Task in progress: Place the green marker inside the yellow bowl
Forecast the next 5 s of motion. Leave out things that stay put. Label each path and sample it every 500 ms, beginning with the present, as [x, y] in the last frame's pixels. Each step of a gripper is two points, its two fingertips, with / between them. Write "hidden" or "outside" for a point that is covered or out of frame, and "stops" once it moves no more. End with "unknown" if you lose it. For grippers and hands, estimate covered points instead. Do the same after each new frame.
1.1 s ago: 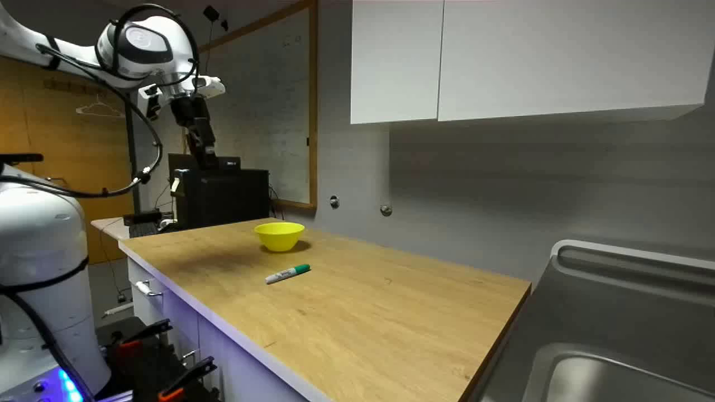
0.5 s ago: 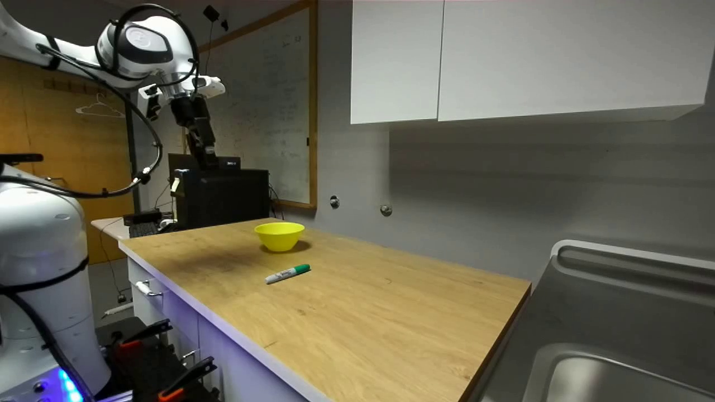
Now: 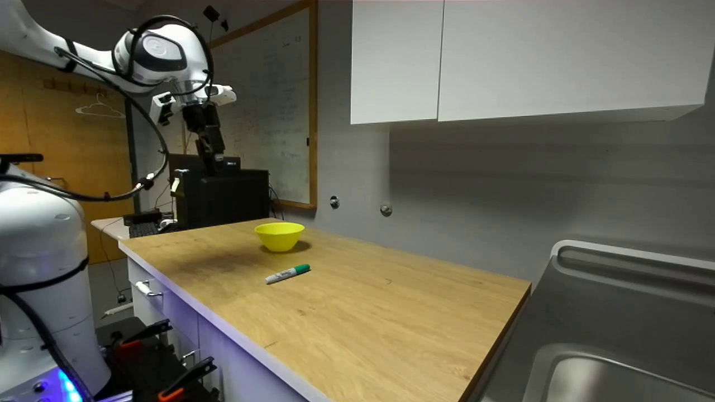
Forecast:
green-capped marker: [287, 274] [287, 274] [287, 274] [287, 274] [287, 274] [287, 274] [287, 274] [287, 274] [287, 274] [289, 273] [294, 247]
gripper: [222, 170]/[213, 175] [250, 186]/[240, 187] [270, 202]/[259, 202] [283, 224]/[273, 223] [286, 238]/[272, 233] [282, 247]/[263, 241] [293, 250]/[272, 242] [300, 270]/[280, 260] [296, 277]/[285, 271] [295, 274]/[291, 272] [300, 252]/[296, 250]

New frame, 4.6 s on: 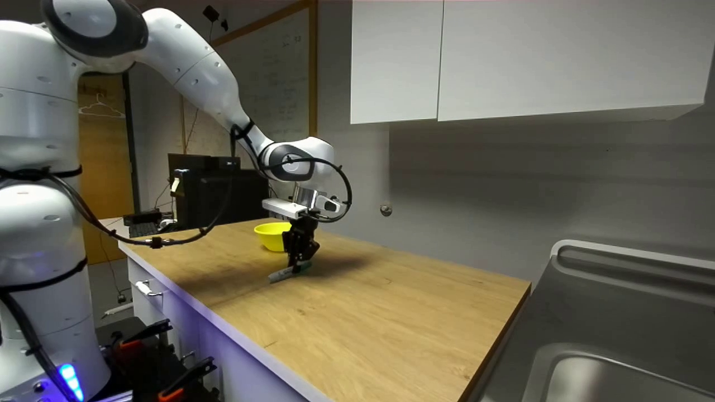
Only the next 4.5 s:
green-capped marker: [290, 271] [295, 241] [294, 227] [293, 213] [293, 200] [293, 210] [293, 219] [291, 228] [286, 233] [286, 233]
gripper: [296, 273]/[291, 270] [300, 243]/[297, 242] [293, 197]/[291, 196] [289, 183]/[287, 182] [296, 196]/[295, 196] [303, 212]/[302, 212] [302, 220]/[302, 219] [293, 223]/[292, 223] [290, 220]/[288, 220] [283, 201]/[278, 203]

